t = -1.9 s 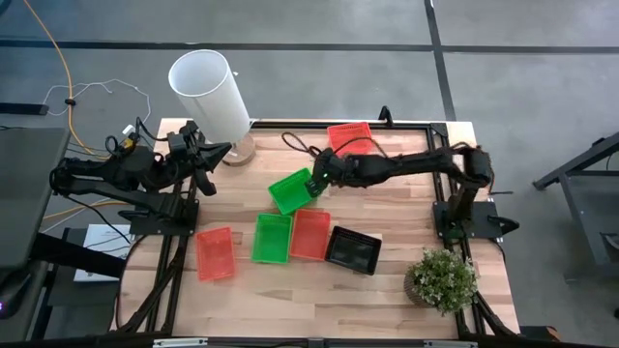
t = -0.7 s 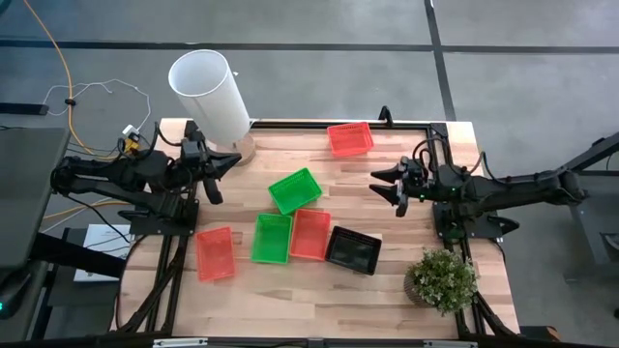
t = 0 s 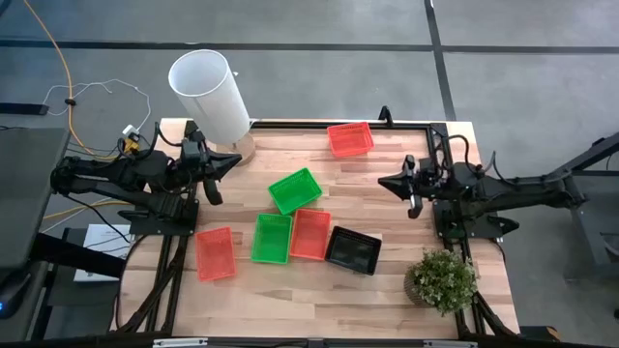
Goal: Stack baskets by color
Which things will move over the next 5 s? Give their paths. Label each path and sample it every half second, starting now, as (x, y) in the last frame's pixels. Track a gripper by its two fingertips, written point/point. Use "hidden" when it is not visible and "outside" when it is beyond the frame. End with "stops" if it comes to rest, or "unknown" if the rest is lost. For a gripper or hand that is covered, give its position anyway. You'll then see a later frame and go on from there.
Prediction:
green plastic basket: (272, 238) (272, 238) (272, 238) (272, 238) (272, 238) (263, 246) (273, 215) (288, 174) (293, 176) (294, 187) (294, 188)
robot's left gripper: (242, 156)/(242, 156) (250, 160)/(252, 167) (262, 198)/(266, 216) (250, 223)/(264, 234) (254, 226)/(267, 234) (256, 235)/(258, 236) (259, 224)/(259, 224) (280, 160)/(280, 160) (292, 163)/(292, 163) (293, 173)/(293, 173) (292, 174)/(292, 174)

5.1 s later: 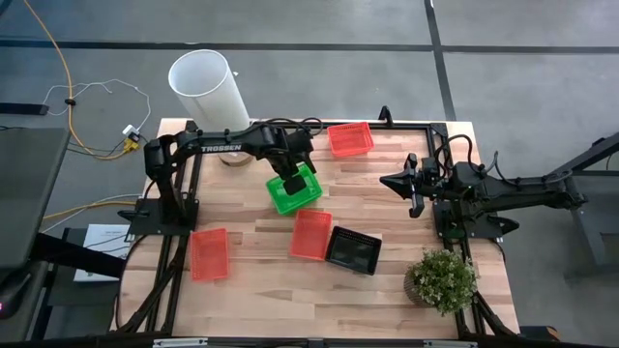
robot's left gripper: (292, 174)/(292, 174) (290, 172)/(292, 176) (291, 158)/(297, 167) (297, 165)/(302, 175) (306, 162)/(306, 162) (294, 174)/(294, 174) (291, 176)/(291, 176) (293, 169)/(293, 169) (253, 169)/(253, 169) (249, 169)/(249, 169) (259, 186)/(259, 193)

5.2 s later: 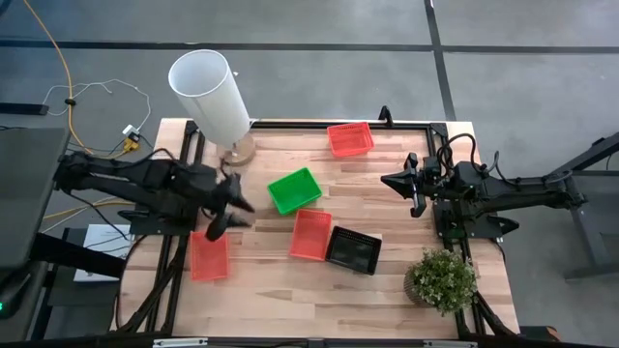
red plastic basket: (209, 254) (209, 254) (209, 254) (211, 256) (230, 252) (288, 208) (308, 207) (314, 221) (311, 242) (306, 249) (303, 255)
red plastic basket: (310, 234) (310, 234) (310, 234) (310, 234) (310, 234) (310, 234) (310, 234) (311, 237) (311, 242) (306, 250) (303, 256)
robot's left gripper: (255, 211)/(252, 225) (226, 244)/(214, 258) (233, 247)/(221, 258) (233, 248)/(222, 258) (238, 247)/(237, 248) (284, 190)/(284, 190) (295, 183)/(295, 183) (298, 216)/(298, 216) (298, 230)/(298, 230) (292, 240)/(292, 240) (292, 241)/(292, 241)

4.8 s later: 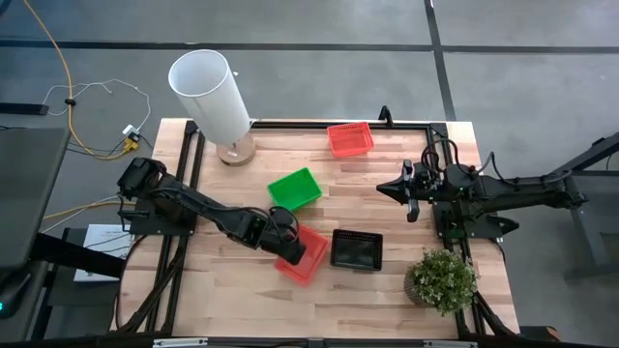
red plastic basket: (350, 138) (350, 138) (350, 138) (350, 138) (350, 138) (350, 138) (350, 138) (351, 139) (352, 137) (351, 144) (349, 184)
robot's left gripper: (291, 241)/(291, 241) (290, 241)/(293, 244) (293, 200)/(298, 211) (264, 167)/(267, 178) (252, 160)/(253, 170) (254, 175)/(253, 176) (253, 171)/(253, 171) stops
robot's right gripper: (377, 188)/(377, 188) (377, 188)/(377, 188) (379, 183)/(379, 183) (381, 171)/(381, 171) (381, 166)/(381, 166) (373, 161)/(374, 160) (363, 139)/(378, 139) (362, 144)/(376, 145) (369, 144)/(371, 144) (377, 125)/(377, 125) (368, 174)/(368, 174)

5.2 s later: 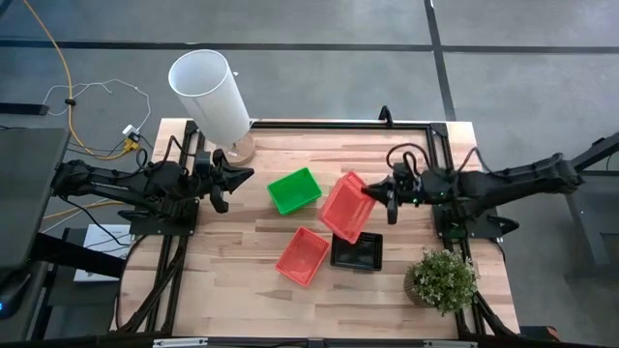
red plastic basket: (347, 207) (343, 208) (327, 223) (305, 244) (302, 252) stops
robot's right gripper: (362, 189)/(362, 189) (360, 189)/(360, 189) (337, 204)/(337, 204) (317, 230)/(317, 230) (319, 234)/(319, 234) (319, 239)/(319, 239) (319, 238)/(319, 237) (339, 225)/(346, 211) (346, 215)/(352, 207) (332, 182)/(333, 181) (315, 175)/(315, 175)

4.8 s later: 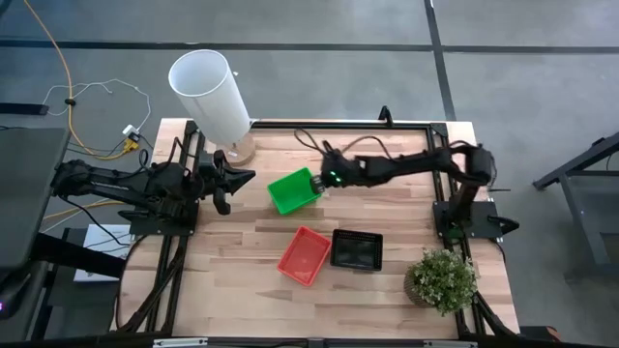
green plastic basket: (295, 190) (280, 200) (270, 207) (270, 207) (270, 207) (270, 207) (270, 207) (270, 207) (265, 210) (255, 220) (247, 230)
green plastic basket: (295, 190) (280, 200) (270, 206) (270, 207) (270, 207) (270, 207) (270, 207) (270, 207) (265, 210) (255, 219) (247, 229)
red plastic basket: (305, 256) (305, 256) (305, 256) (305, 256) (305, 256) (310, 245) (316, 231) (318, 225) stops
red plastic basket: (305, 256) (305, 256) (305, 256) (305, 256) (305, 256) (310, 246) (316, 232) (318, 225) stops
red plastic basket: (305, 255) (305, 255) (305, 255) (305, 255) (305, 255) (310, 244) (316, 230) (318, 224) stops
robot's left gripper: (255, 173)/(255, 173) (255, 173)/(255, 173) (255, 173)/(255, 173) (255, 172)/(255, 172) (254, 170)/(254, 171) (254, 171)/(254, 171) (254, 171)/(254, 171) (254, 170)/(254, 170) (247, 174)/(247, 174) (243, 174)/(243, 174) (238, 176)/(238, 176)
robot's right gripper: (321, 178)/(321, 178) (299, 179)/(299, 179) (284, 202)/(284, 202) (341, 235)/(341, 235) (315, 239)/(315, 239) (322, 236)/(322, 236) (322, 207)/(322, 207) (299, 181)/(299, 181) (283, 189)/(283, 189) (260, 205)/(260, 205) (296, 207)/(296, 207)

